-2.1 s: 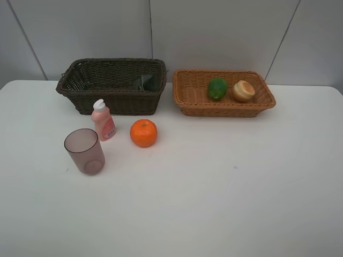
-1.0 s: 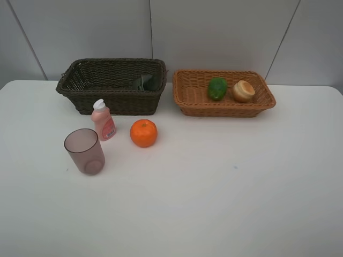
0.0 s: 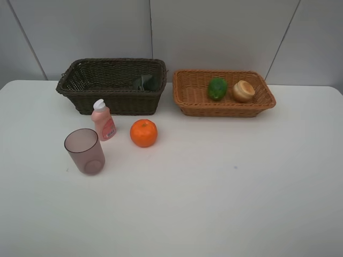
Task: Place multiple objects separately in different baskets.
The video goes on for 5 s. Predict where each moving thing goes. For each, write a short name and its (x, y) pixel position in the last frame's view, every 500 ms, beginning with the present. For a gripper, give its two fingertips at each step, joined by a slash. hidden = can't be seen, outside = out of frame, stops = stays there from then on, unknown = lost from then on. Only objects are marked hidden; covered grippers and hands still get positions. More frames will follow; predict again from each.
left gripper: outside outside outside outside outside outside (41, 120)/(78, 137) (59, 132)/(94, 151) (64, 135)/(99, 155) (71, 142)/(103, 161) (76, 146)/(107, 164)

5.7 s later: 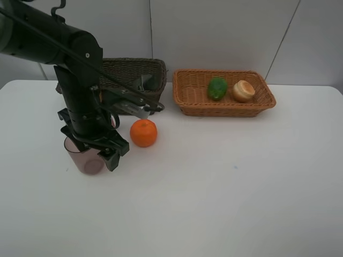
translucent mauve cup: (85, 151) (85, 151) (85, 151) (89, 152) (91, 154) (88, 153) (87, 146) (89, 124) (87, 99) (82, 73) (78, 47)
left gripper: (82, 152)/(111, 171) (86, 156)/(115, 175) (87, 156)/(115, 175) (93, 161)/(110, 172) (97, 166)/(102, 169) (95, 164)/(100, 168) (94, 157)/(99, 161) (98, 134)/(104, 137) (96, 108)/(102, 111) (92, 80)/(98, 83) (88, 53)/(94, 55)

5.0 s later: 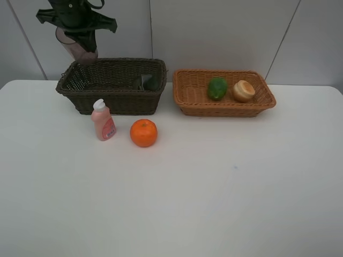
translucent mauve cup: (77, 44) (91, 69) (96, 71) (102, 73) (107, 75) stops
left gripper: (88, 51)/(94, 52) (99, 74)/(104, 75) (98, 71)/(110, 74) (97, 68)/(116, 74) (96, 66)/(122, 73) (89, 60)/(115, 70) (82, 55)/(109, 66) (74, 100)/(98, 110) (84, 107)/(106, 116) (88, 111)/(110, 121) (92, 115)/(115, 126)

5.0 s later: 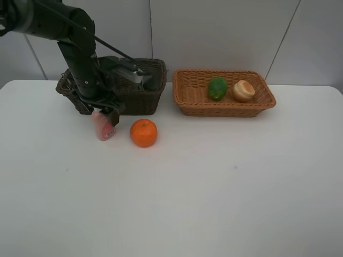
pink bottle with white cap: (103, 120) (103, 121) (103, 122) (103, 123) (101, 122) (97, 101) (101, 64) (106, 48) (114, 59) (119, 66) (121, 74)
left gripper: (92, 115)/(115, 126) (95, 117)/(112, 127) (98, 120)/(110, 127) (100, 121)/(109, 127) (97, 120)/(106, 126) (94, 99)/(104, 105) (97, 61)/(107, 67) (101, 45)/(113, 49) (108, 56)/(121, 60) (112, 64)/(125, 68) (113, 70)/(127, 75)

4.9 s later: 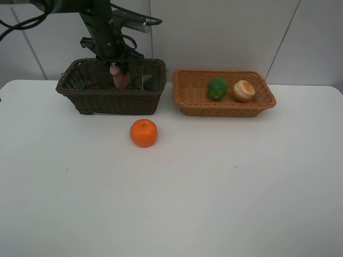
pink bottle with white cap: (120, 73) (125, 78) (128, 78) (129, 78) (129, 78) (129, 78) (129, 78) hidden hidden hidden hidden
left gripper: (114, 70)/(125, 74) (113, 68)/(133, 76) (114, 67)/(137, 77) (114, 64)/(138, 77) (112, 60)/(137, 77) (131, 72)/(156, 89) (136, 87)/(163, 105) (120, 113)/(155, 123) (124, 118)/(158, 127) (126, 121)/(158, 131) (125, 124)/(155, 137)

